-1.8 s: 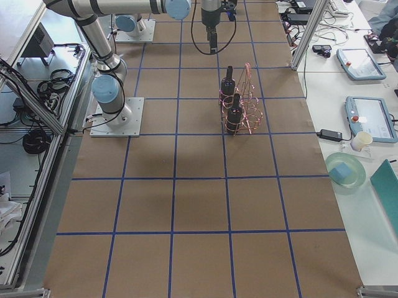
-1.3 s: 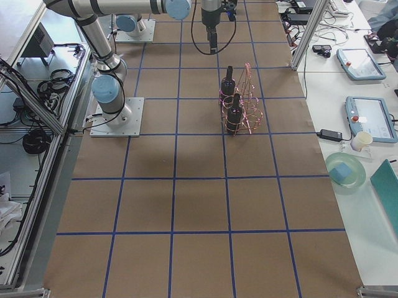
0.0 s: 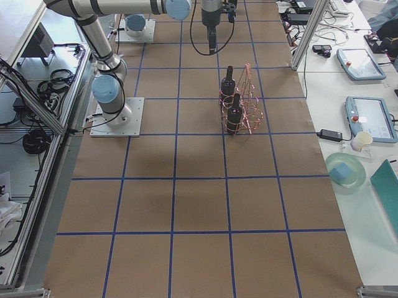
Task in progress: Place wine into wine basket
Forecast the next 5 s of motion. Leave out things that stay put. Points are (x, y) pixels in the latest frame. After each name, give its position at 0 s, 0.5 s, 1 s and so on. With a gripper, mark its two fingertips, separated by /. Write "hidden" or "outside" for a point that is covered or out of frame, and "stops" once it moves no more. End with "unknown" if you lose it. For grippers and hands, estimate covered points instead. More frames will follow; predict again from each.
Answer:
dark wine bottle: hidden hidden hidden hidden hidden hidden hidden hidden hidden (230, 9) (220, 19)
robot's left gripper: outside outside outside outside outside outside outside outside outside outside (222, 2)/(223, 5)

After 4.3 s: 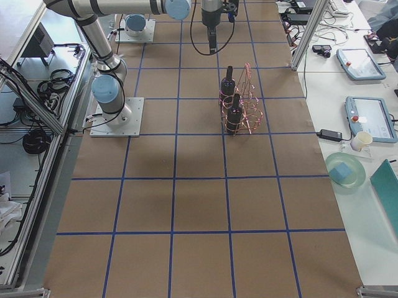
dark wine bottle: (234, 5) (224, 15) (216, 24) (210, 30) (204, 36) (201, 38) stops
robot's left gripper: outside outside/(226, 1) (215, 8)/(216, 10) (207, 18)/(208, 20) (204, 22)/(205, 25) (203, 23)/(204, 26) (204, 13)/(206, 21) outside outside outside outside
robot's right gripper: (211, 42)/(213, 54) (211, 42)/(212, 54) (211, 42)/(213, 55) (211, 42)/(213, 54) (211, 42)/(213, 54) (211, 42)/(213, 54) (211, 42)/(212, 54) (211, 35)/(211, 48) (202, 13)/(201, 24) (195, 4)/(192, 14) (194, 11)/(192, 20)

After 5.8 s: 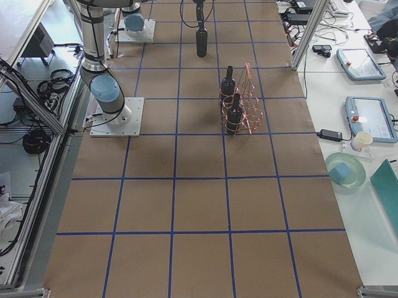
dark wine bottle: (201, 39) (201, 39) (201, 39) (201, 37) (201, 37) (201, 46) (200, 55) (210, 67) (219, 74) (227, 79) (235, 84)
robot's right gripper: (201, 18)/(200, 27) (201, 18)/(200, 27) (202, 20)/(201, 27) (201, 23)/(201, 27) (202, 21)/(202, 25) (202, 21)/(202, 24) (201, 33)/(202, 37) (209, 45)/(210, 50) (228, 55)/(231, 59) (238, 62)/(240, 66) (238, 64)/(241, 69)

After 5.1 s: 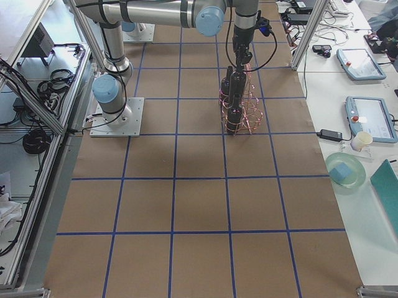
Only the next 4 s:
dark wine bottle: (237, 85) (236, 89) (236, 92) (235, 96) (233, 102) stops
robot's right gripper: (238, 65)/(241, 70) (237, 66)/(240, 71) (236, 69)/(239, 73) (237, 76)/(240, 80) (235, 81)/(238, 86) (235, 83)/(238, 88) (234, 56)/(241, 69) (216, 26)/(219, 38) (212, 27)/(213, 38)

